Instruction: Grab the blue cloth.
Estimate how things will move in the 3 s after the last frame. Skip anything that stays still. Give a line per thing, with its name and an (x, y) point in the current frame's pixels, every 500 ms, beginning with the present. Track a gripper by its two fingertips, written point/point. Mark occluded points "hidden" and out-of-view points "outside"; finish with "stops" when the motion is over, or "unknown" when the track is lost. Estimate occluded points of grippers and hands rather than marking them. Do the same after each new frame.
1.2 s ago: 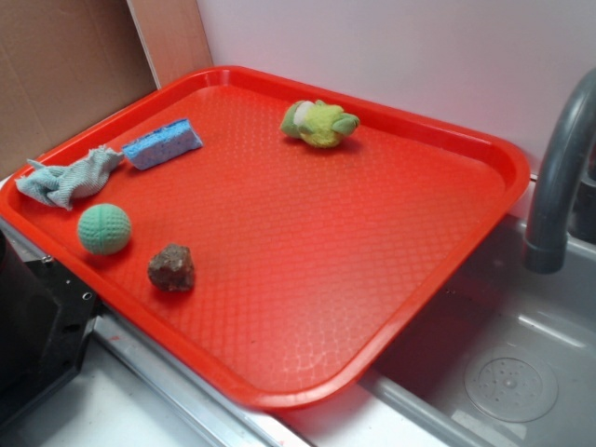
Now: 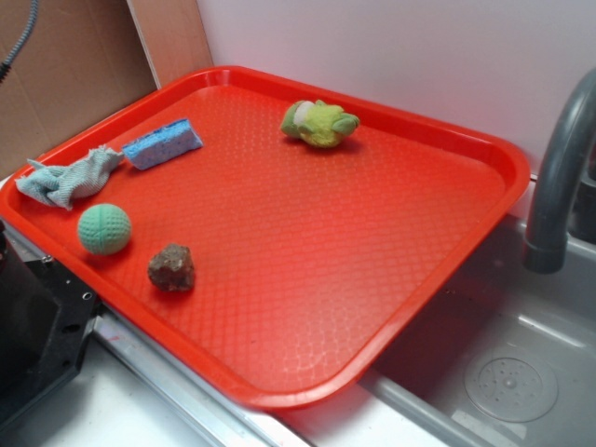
light blue cloth: (70, 179) (70, 179) (70, 179) (70, 179) (73, 147) (82, 68) (88, 20)
robot's right gripper: outside outside (46, 135)/(62, 167) (74, 178)/(88, 209) (74, 190)/(81, 206) (69, 116)/(79, 127) (121, 9)/(142, 17)

